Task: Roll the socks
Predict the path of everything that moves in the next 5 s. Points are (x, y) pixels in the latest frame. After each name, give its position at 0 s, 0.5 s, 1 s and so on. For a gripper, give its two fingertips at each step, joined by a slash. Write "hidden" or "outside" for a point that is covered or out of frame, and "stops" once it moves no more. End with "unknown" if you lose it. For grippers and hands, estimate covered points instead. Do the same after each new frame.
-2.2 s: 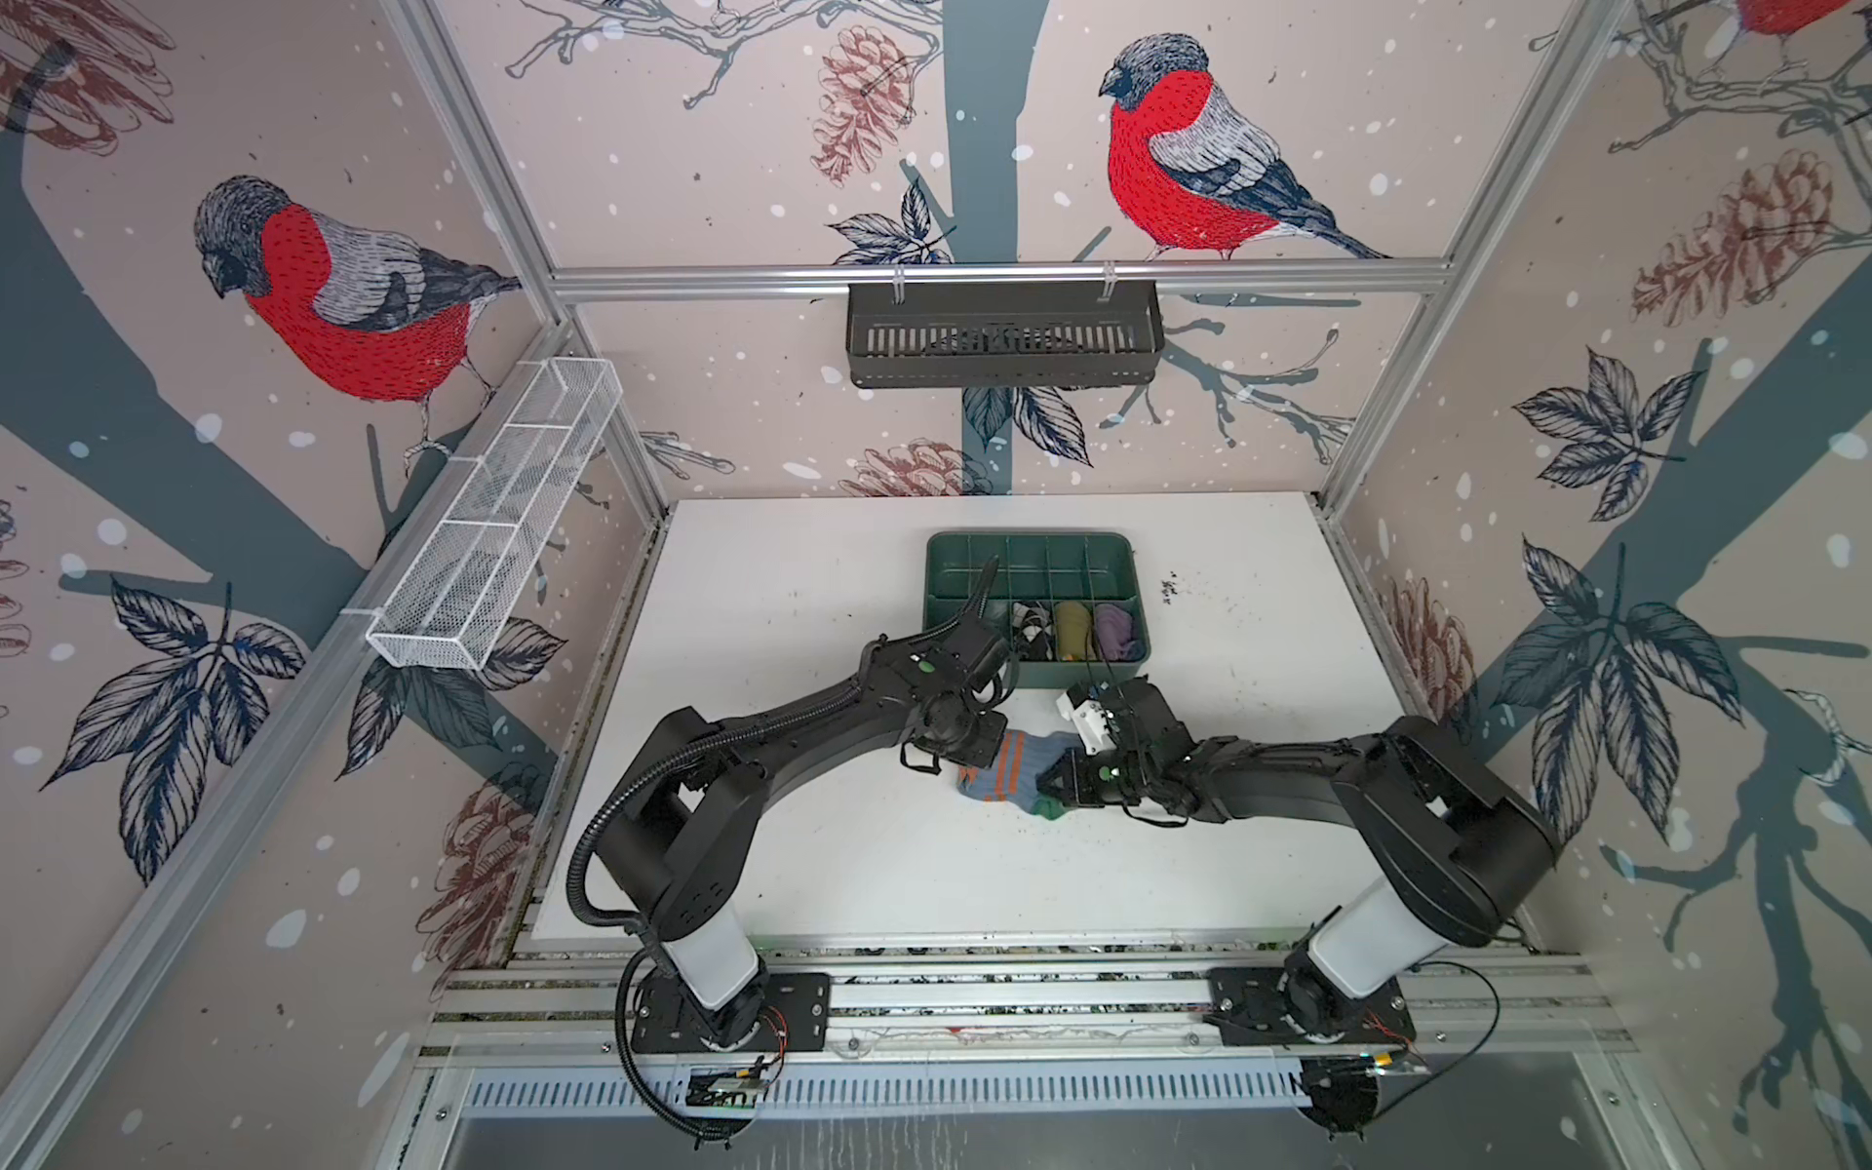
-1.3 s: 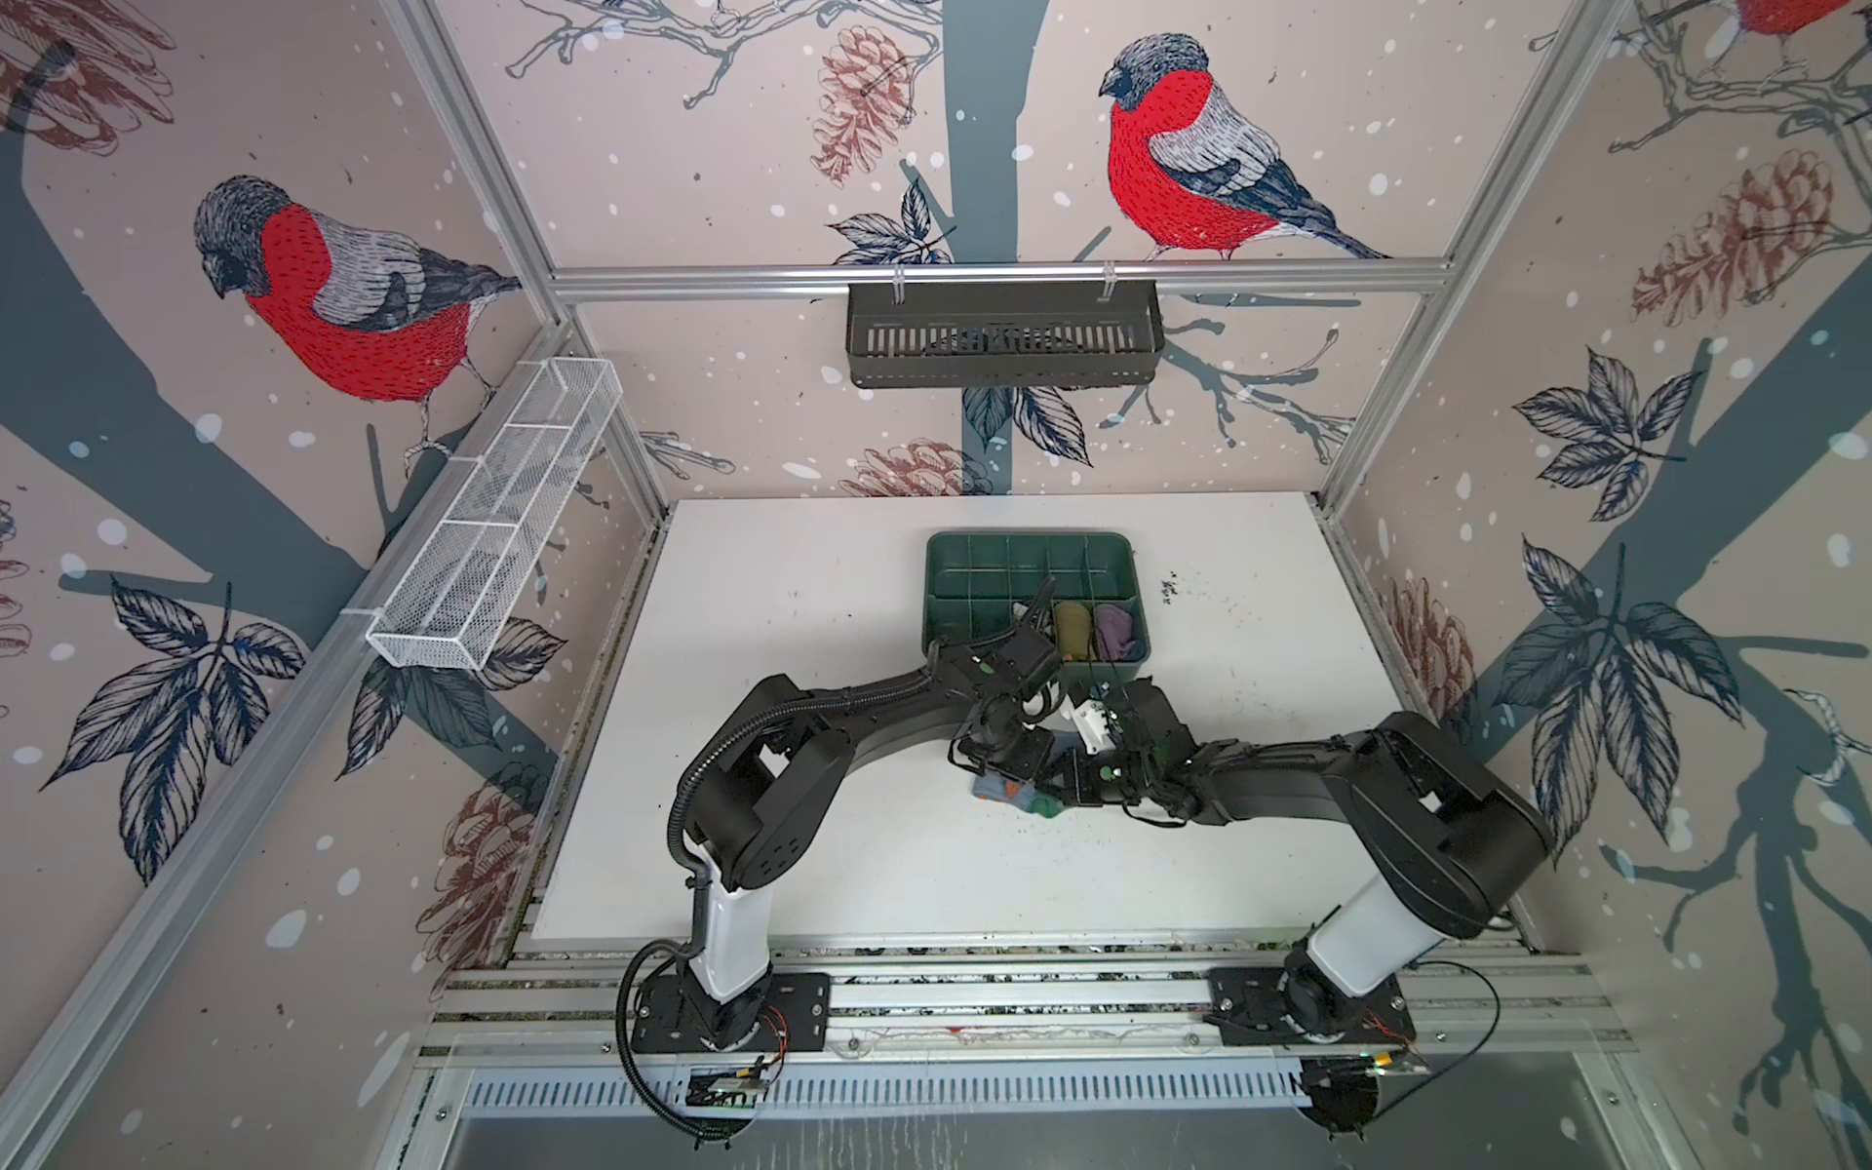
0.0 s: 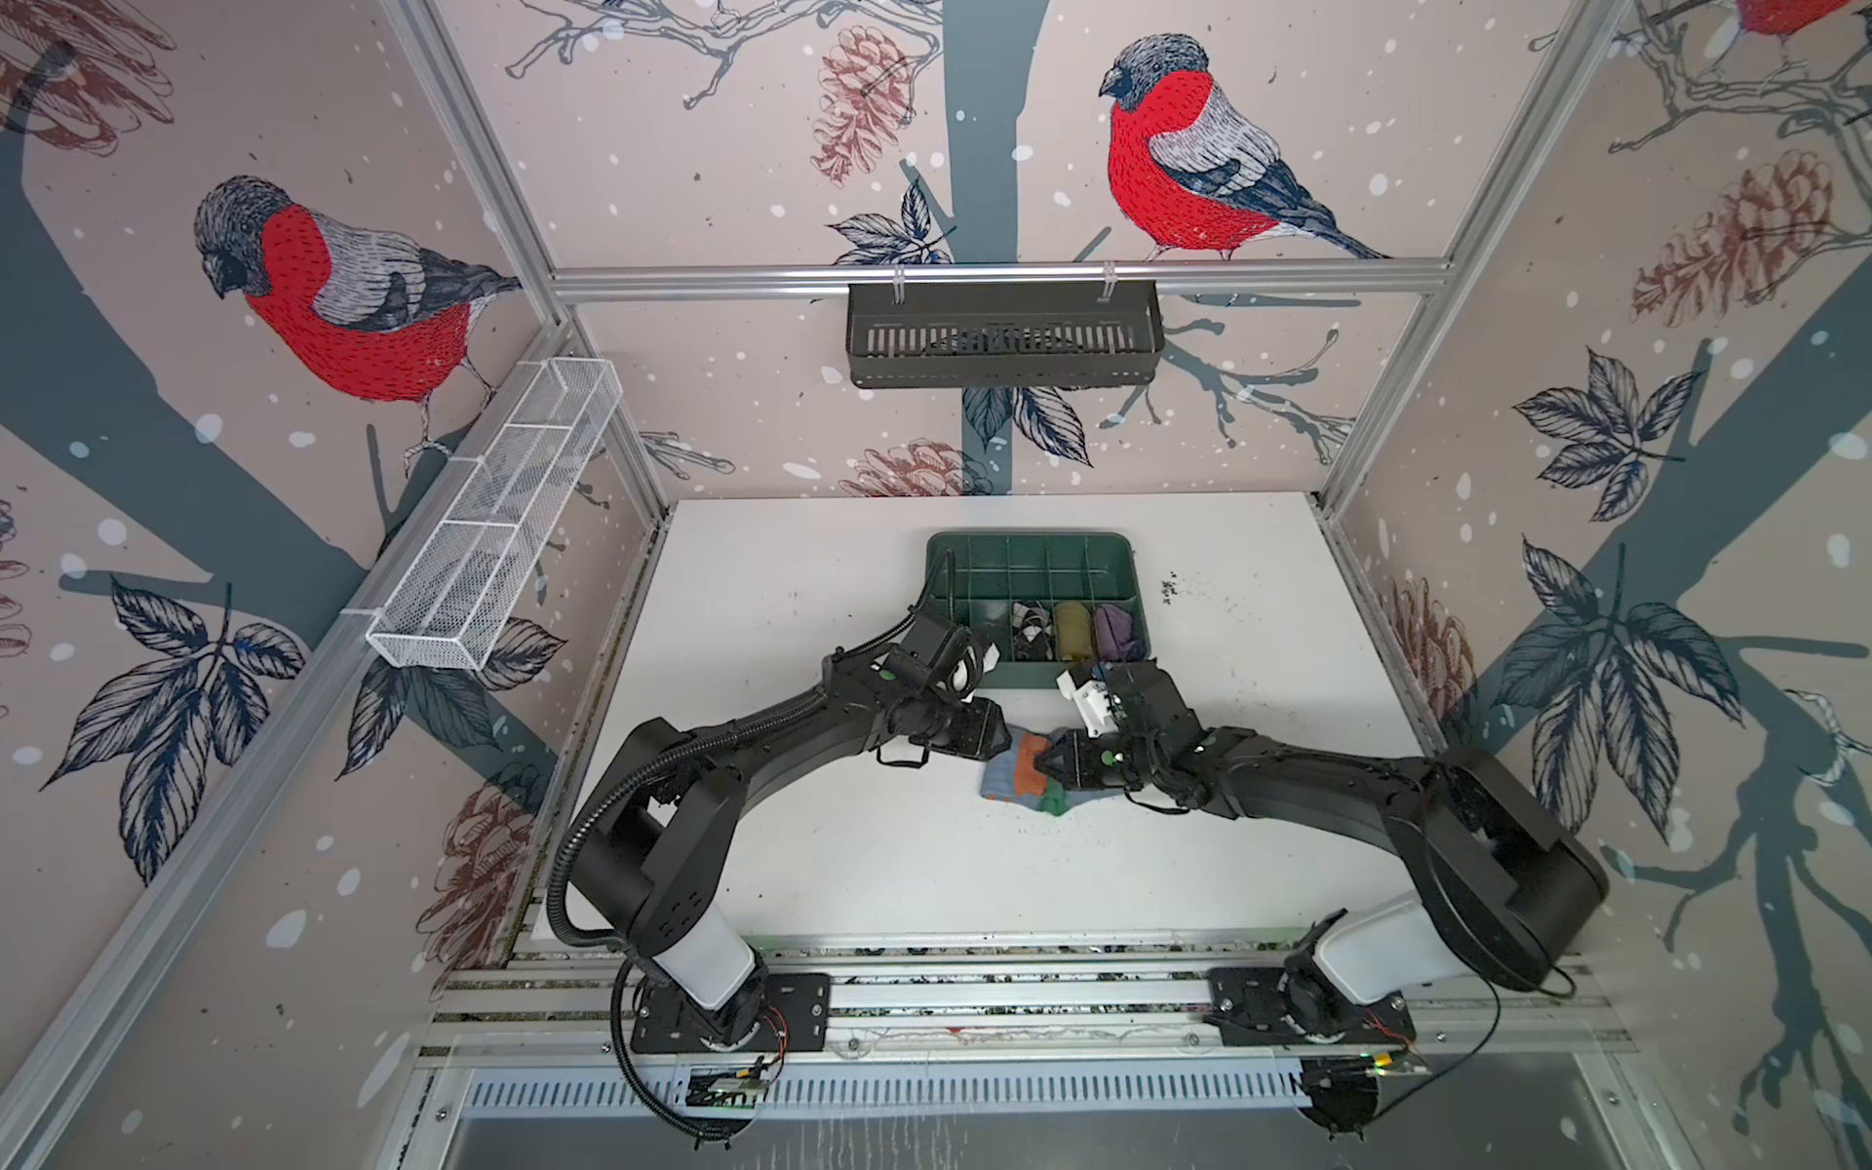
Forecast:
robot's left gripper: (981, 738)/(1008, 743) (979, 758)/(1004, 761) (979, 761)/(1003, 764) (992, 765)/(1009, 767) (991, 768)/(993, 768) (963, 758)/(965, 759) (955, 746)/(956, 746) (970, 741)/(972, 742) (970, 738)/(972, 740) (977, 742)/(978, 744) (997, 752)/(1004, 756)
robot's right gripper: (1037, 762)/(1039, 762) (1031, 766)/(1033, 766) (1034, 768)/(1035, 768) (1031, 766)/(1032, 766) (1028, 763)/(1035, 763) (1060, 747)/(1064, 748) (1040, 765)/(1043, 765) (1038, 768)/(1043, 768) (1011, 754)/(1014, 754) stops

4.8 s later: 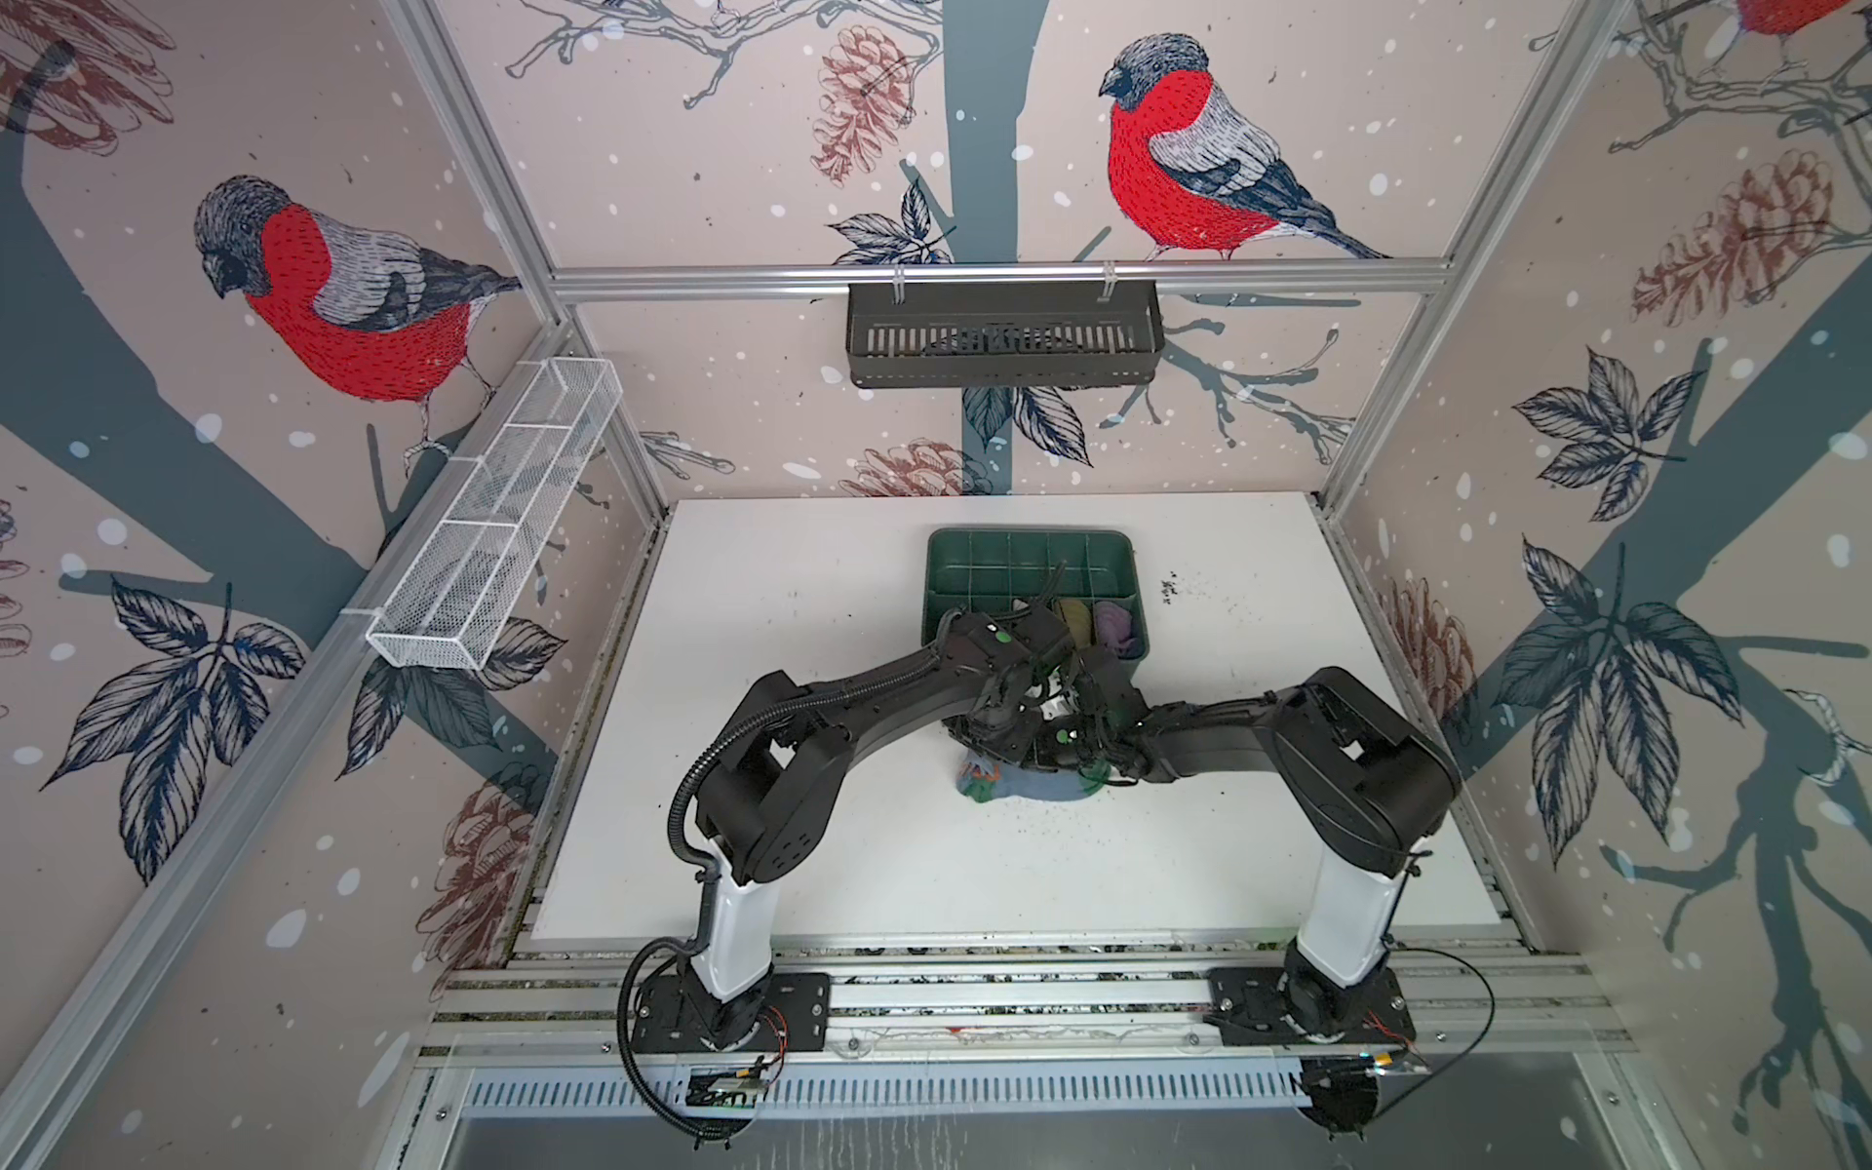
robot's left gripper: (987, 747)/(997, 752) (1004, 756)/(1006, 757) (1007, 757)/(1009, 758) (1011, 756)/(1028, 764) (1024, 752)/(1042, 758) (1031, 761)/(1038, 763) (1026, 768)/(1033, 770) (1022, 764)/(1029, 766) (1021, 775)/(1027, 776) (1022, 762)/(1032, 764) (973, 746)/(993, 747)
robot's right gripper: (995, 749)/(997, 750) (1010, 749)/(1018, 751) (1046, 743)/(1051, 744) (1057, 754)/(1061, 755) (1057, 750)/(1062, 751) (1041, 727)/(1044, 727) (1024, 740)/(1025, 740) (1023, 740)/(1025, 740) (1031, 743)/(1036, 743) (1031, 763)/(1034, 763) (1028, 762)/(1030, 762)

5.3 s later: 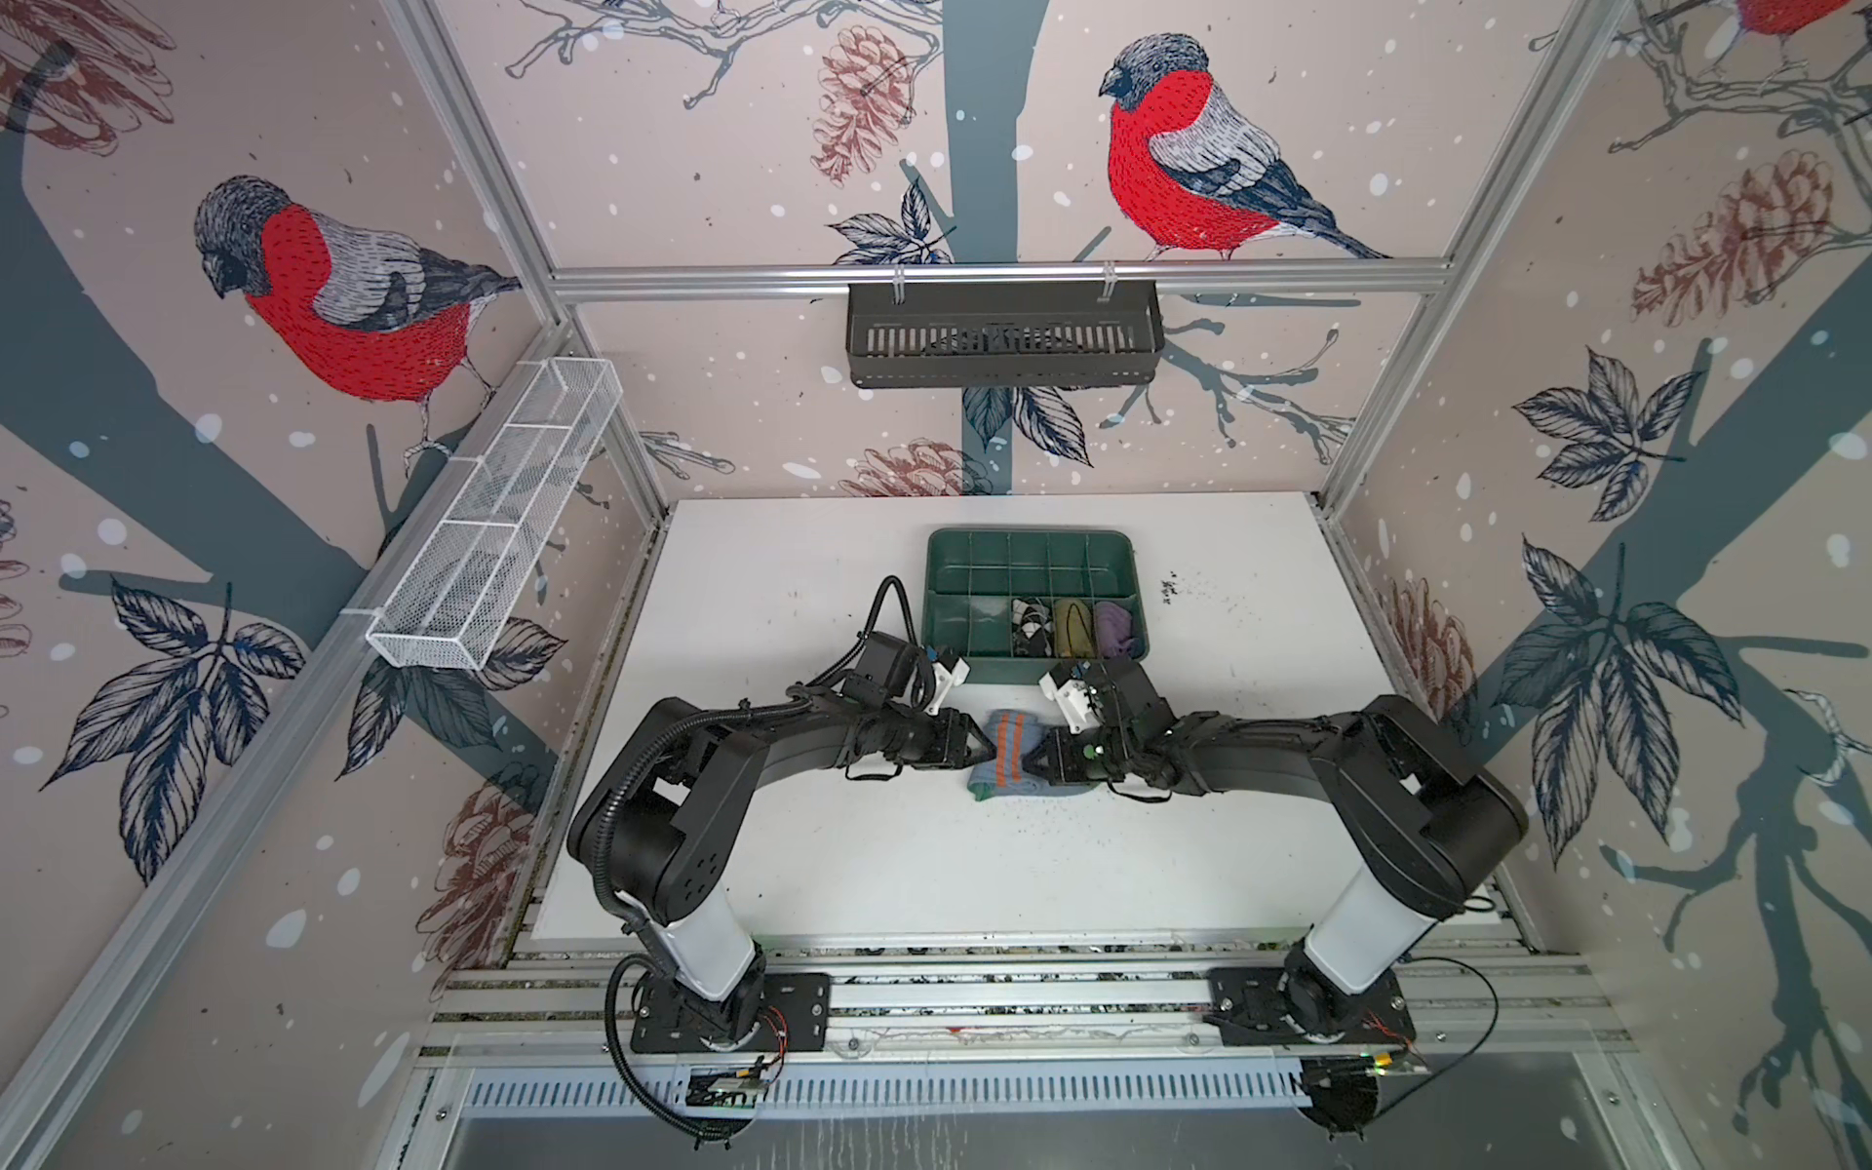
robot's left gripper: (972, 754)/(994, 753) (979, 761)/(999, 760) (988, 764)/(1002, 762) (991, 756)/(993, 756) (970, 751)/(973, 751) (974, 739)/(978, 740) (997, 740)/(1000, 742) (1011, 741)/(1020, 746) (1025, 749)/(1035, 755) (1029, 758)/(1038, 764) (1034, 770)/(1046, 777)
robot's right gripper: (1028, 762)/(1030, 762) (1028, 762)/(1031, 762) (1025, 761)/(1027, 761) (1020, 762)/(1023, 762) (1052, 741)/(1059, 742) (1057, 756)/(1060, 756) (1052, 761)/(1055, 761) (1050, 762)/(1053, 762) (1053, 761)/(1055, 762) (1060, 742)/(1065, 742) (1054, 733)/(1059, 733)

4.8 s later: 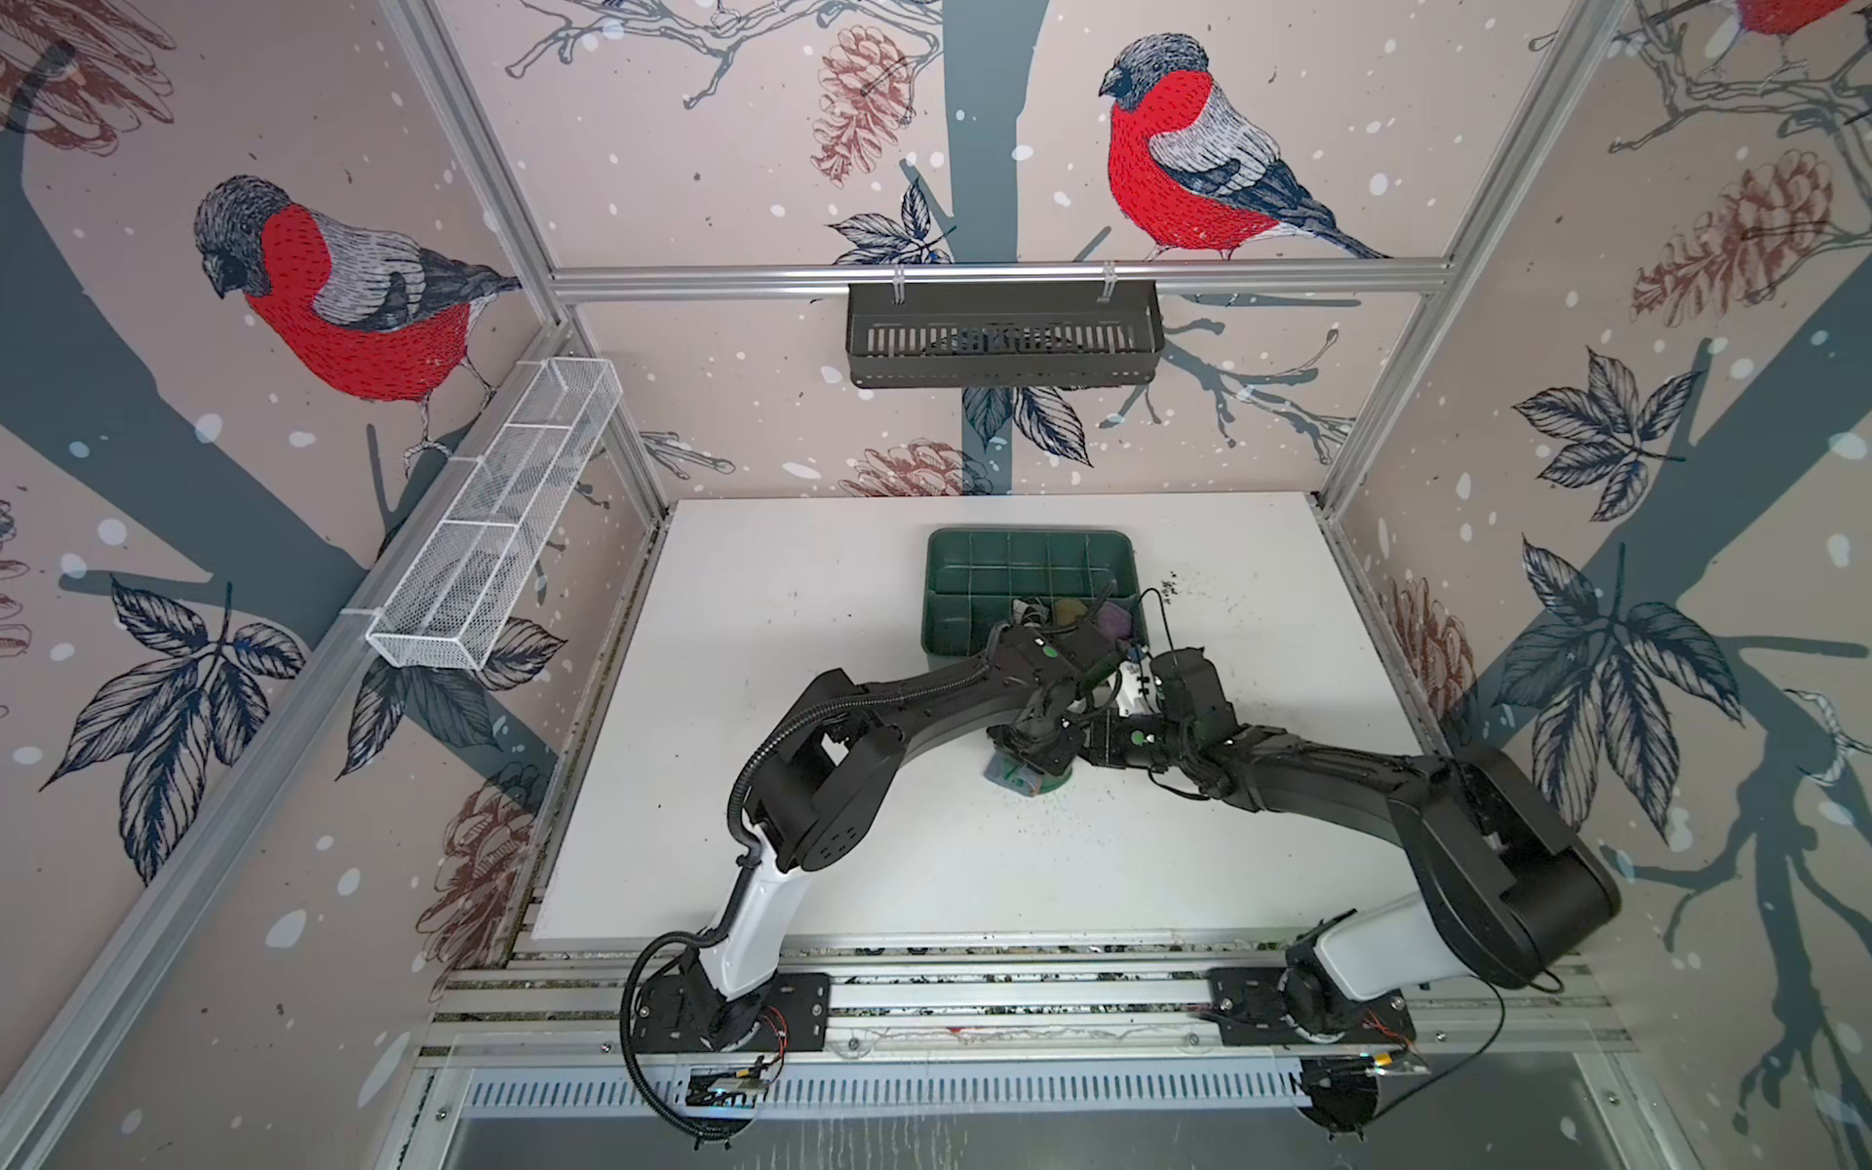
robot's left gripper: (1032, 763)/(1043, 770) (1031, 775)/(1043, 782) (1042, 774)/(1058, 780) (1052, 764)/(1063, 768) (1051, 787)/(1054, 788) (1049, 784)/(1051, 785) (1050, 782)/(1057, 784) (1041, 746)/(1051, 748) (997, 750)/(1012, 750) (991, 760)/(1008, 760) (1003, 766)/(1019, 766)

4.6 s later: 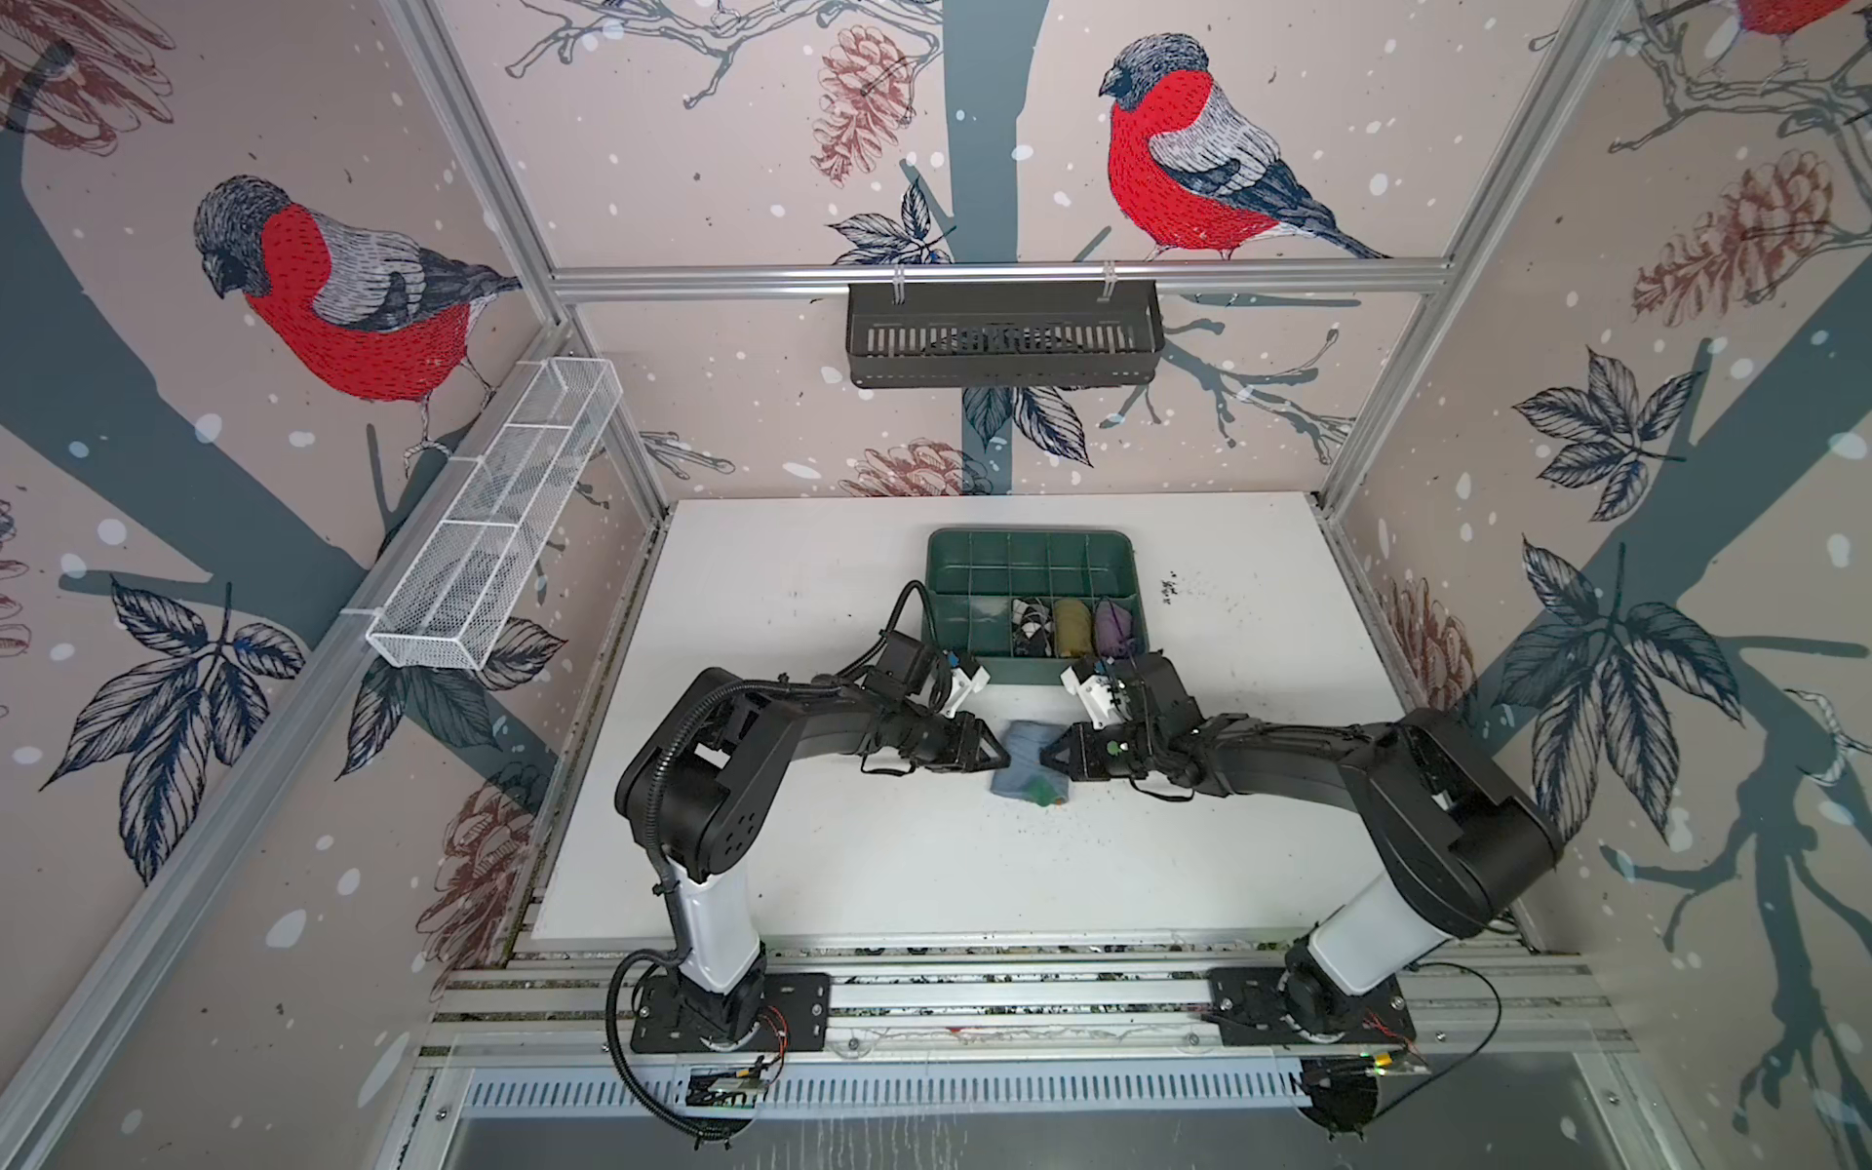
blue sock with orange stripes: (1033, 763) (1034, 763) (1035, 763) (1040, 759) (1044, 758) (1044, 758) (1045, 756) (1047, 755) (1044, 755) (1035, 731) (1033, 670)
robot's left gripper: (990, 763)/(1008, 762) (1007, 768)/(1022, 768) (1020, 772)/(1034, 771) (1029, 774)/(1037, 773) (1030, 773)/(1036, 772) (1031, 772)/(1036, 771) (1032, 771)/(1042, 770) (1037, 770)/(1050, 768) (1038, 766)/(1039, 766) (1029, 739)/(1033, 740) (1025, 678)/(1029, 680)
robot's right gripper: (1046, 756)/(1048, 756) (1046, 756)/(1048, 756) (1044, 757)/(1046, 757) (1045, 755)/(1047, 755) (1065, 740)/(1078, 742) (1063, 752)/(1090, 756) (1066, 753)/(1071, 754) (1061, 754)/(1064, 754) (1060, 752)/(1063, 752) (1060, 736)/(1080, 738) (1095, 718)/(1116, 720)

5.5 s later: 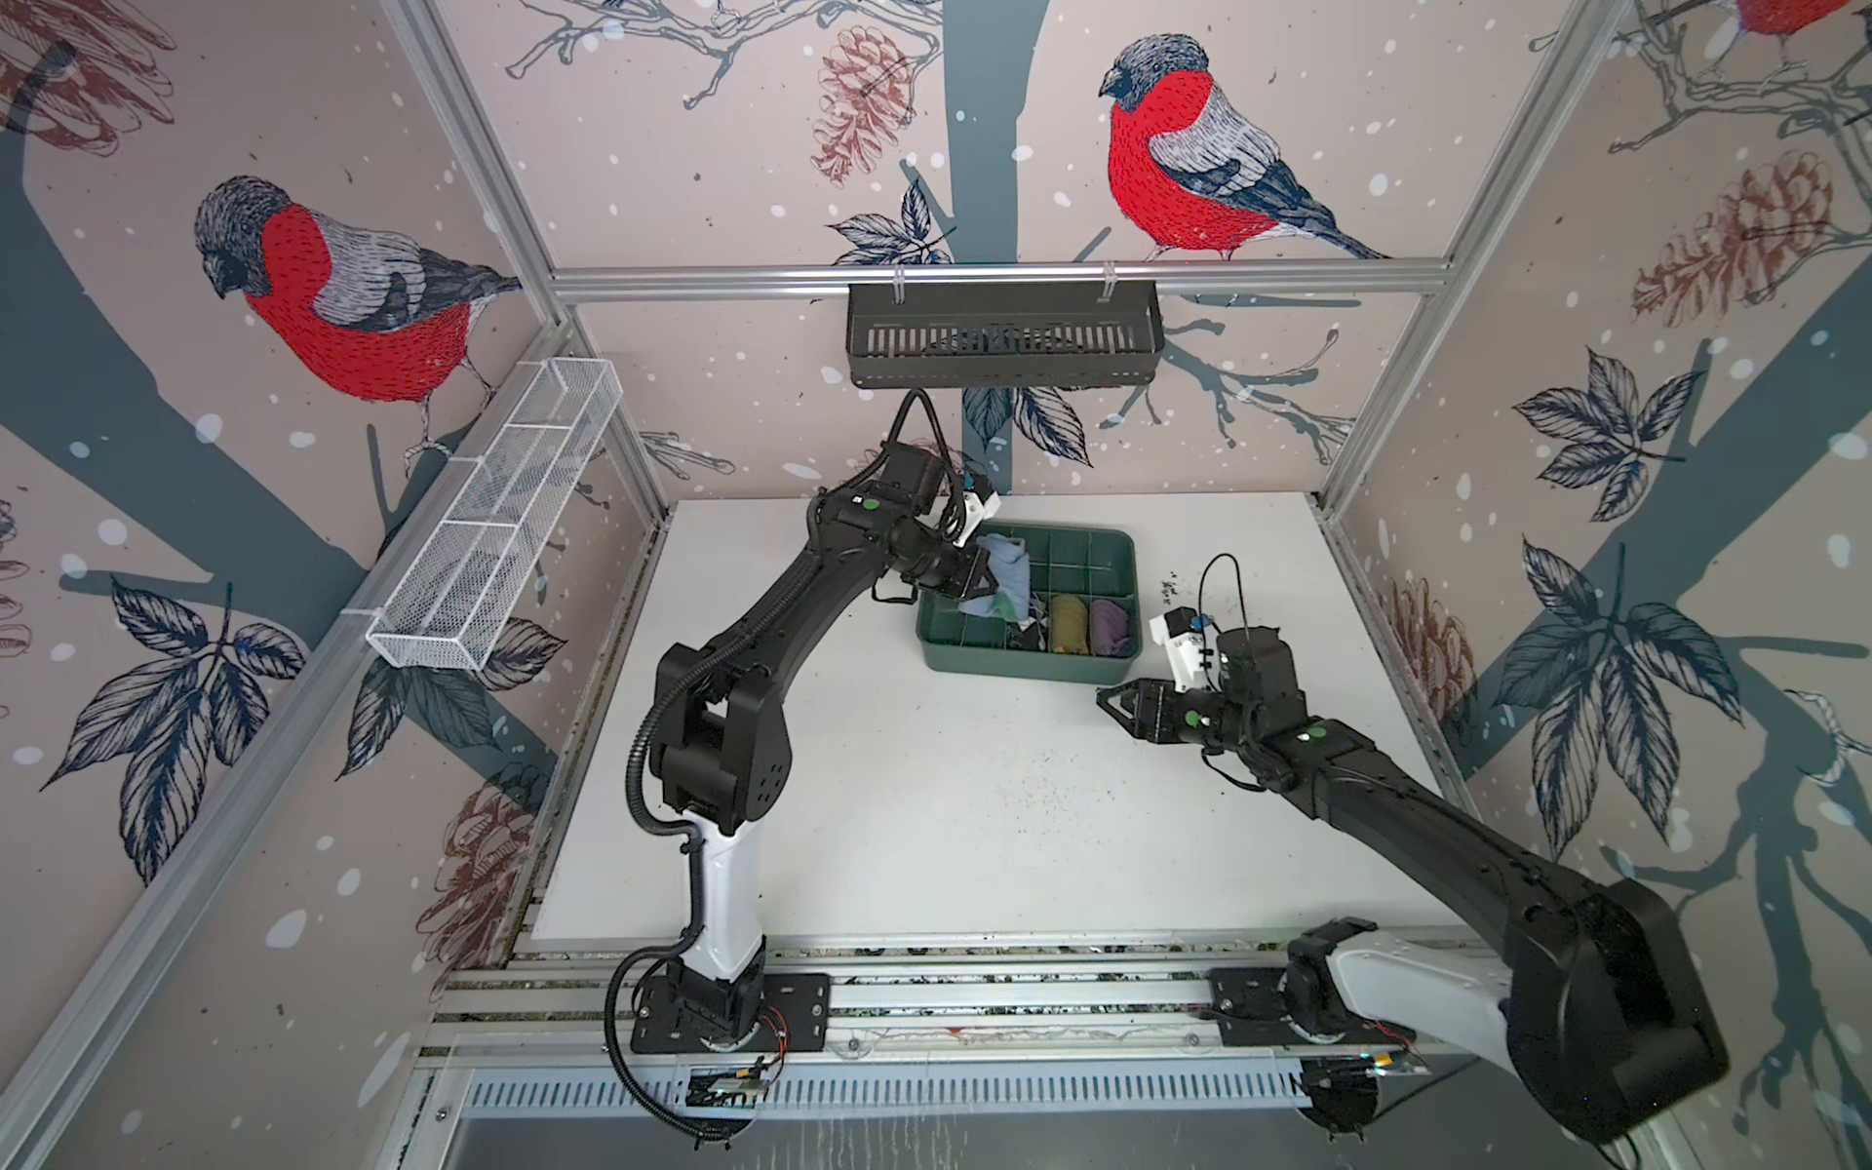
blue sock with orange stripes: (997, 579) (989, 591) (985, 604) stops
robot's left gripper: (989, 586)/(993, 587) (981, 596)/(985, 597) (977, 606)/(981, 606) (980, 619)/(984, 620) (983, 633)/(987, 634) (991, 624)/(994, 625) (986, 622)/(1000, 625) (981, 612)/(999, 616) (980, 605)/(1004, 611) (981, 583)/(1011, 590) (987, 577)/(1012, 584)

